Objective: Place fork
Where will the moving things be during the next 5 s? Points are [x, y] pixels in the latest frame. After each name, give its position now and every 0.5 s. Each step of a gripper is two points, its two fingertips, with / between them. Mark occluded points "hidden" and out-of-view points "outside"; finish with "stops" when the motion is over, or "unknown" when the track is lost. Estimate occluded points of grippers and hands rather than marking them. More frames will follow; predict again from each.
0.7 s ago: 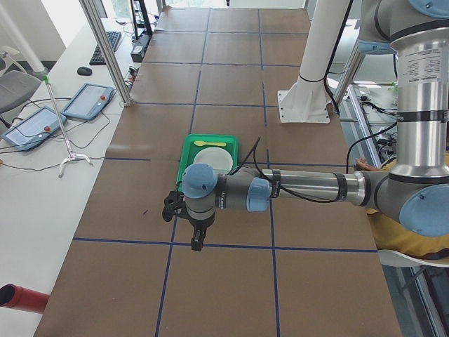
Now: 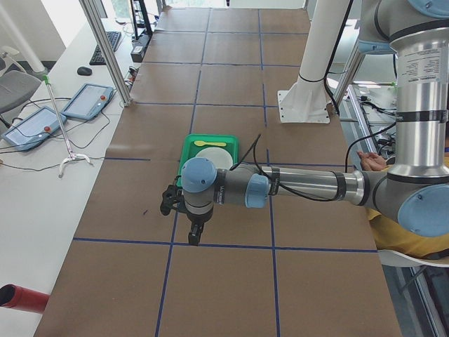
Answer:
pale green plastic fork: [213, 168] [213, 168] [213, 168] [213, 168] [213, 168] [213, 168] [213, 168] [213, 169] [210, 170] [207, 172] [205, 176]
robot's left gripper: [196, 240]/[204, 215] [188, 205]/[197, 183] [199, 176]/[204, 158] [206, 172]/[210, 156] [210, 175]/[213, 160] [213, 176]/[215, 162] [214, 176]/[216, 165] [215, 171]/[216, 168] [216, 164]/[217, 161] [208, 167]/[208, 164] [206, 182]/[207, 179]

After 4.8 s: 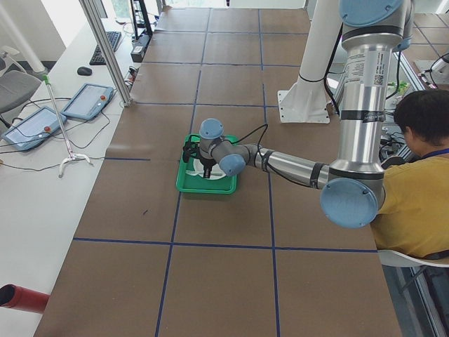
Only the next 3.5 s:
pale green plastic fork: [205, 173] [206, 180] [207, 186] [207, 188] [207, 188] hidden hidden hidden
robot's left gripper: [207, 176]/[208, 173] [207, 187]/[207, 184] [208, 189]/[210, 181] [210, 187]/[212, 171] [198, 188]/[200, 168] [185, 219]/[192, 198] [195, 248]/[203, 224] [200, 249]/[208, 225]

